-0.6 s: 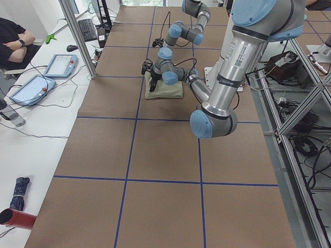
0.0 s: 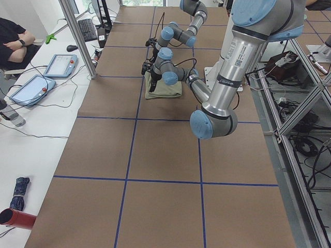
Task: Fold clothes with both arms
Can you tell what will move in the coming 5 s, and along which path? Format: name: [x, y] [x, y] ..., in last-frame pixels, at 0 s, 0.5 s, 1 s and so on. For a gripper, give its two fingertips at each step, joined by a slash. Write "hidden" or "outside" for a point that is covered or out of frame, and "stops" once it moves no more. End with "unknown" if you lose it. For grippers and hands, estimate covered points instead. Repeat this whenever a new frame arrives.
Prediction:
olive green folded shirt: [163, 82] [163, 82] [162, 81] [162, 81] [162, 81] [160, 82] [159, 83] stops
robot's left gripper: [151, 92]/[153, 82] [151, 92]/[153, 82] [151, 93]/[153, 83] [151, 93]/[152, 84] [149, 92]/[149, 89] [143, 91]/[143, 91] [140, 95]/[140, 94] [140, 99]/[143, 91] [136, 108]/[142, 98] [128, 133]/[138, 123] [135, 175]/[144, 159]
robot's right gripper: [151, 66]/[151, 66] [145, 69]/[146, 68] [143, 67]/[146, 63] [147, 57]/[150, 51] [148, 55]/[151, 49] [148, 55]/[151, 49] [149, 56]/[151, 49] [149, 52]/[150, 46] [147, 36]/[146, 30] [153, 16]/[151, 10] [163, 8]/[162, 2]

